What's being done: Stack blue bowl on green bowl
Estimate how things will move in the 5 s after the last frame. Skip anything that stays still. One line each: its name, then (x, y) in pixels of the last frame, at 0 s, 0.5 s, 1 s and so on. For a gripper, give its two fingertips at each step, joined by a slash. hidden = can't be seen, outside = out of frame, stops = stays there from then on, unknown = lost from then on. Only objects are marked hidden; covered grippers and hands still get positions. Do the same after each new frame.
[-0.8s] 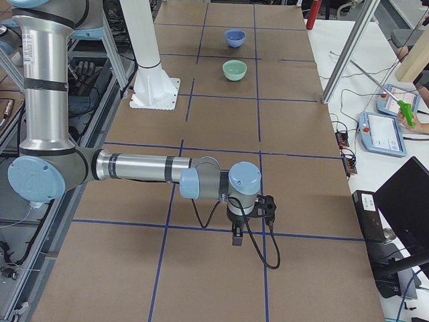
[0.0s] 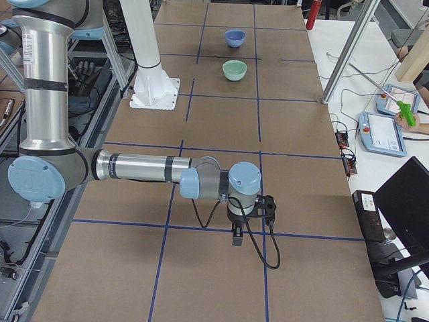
blue bowl: (235, 38) (235, 38) (235, 38) (235, 38) (235, 37) (237, 28) (239, 19) (240, 20) (237, 40) (235, 53) (235, 59)
right gripper: outside outside (237, 26)/(237, 23) (236, 30)/(236, 28) (234, 34)/(234, 32) (236, 24)/(236, 22) (239, 14)/(239, 12) (239, 14)/(239, 13) (235, 35)/(235, 34) (234, 47)/(234, 46) (233, 53)/(233, 51)

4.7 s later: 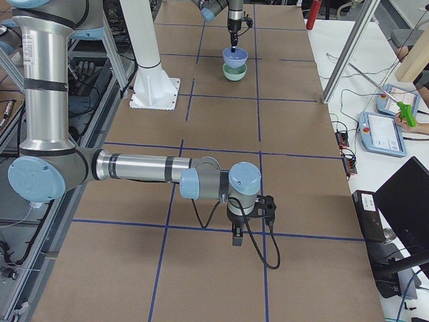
right gripper: (233, 52)/(233, 51) (233, 53)/(233, 51) (233, 54)/(233, 52) (240, 45)/(240, 42) (251, 26)/(251, 23) (255, 12)/(255, 9) outside outside outside outside outside

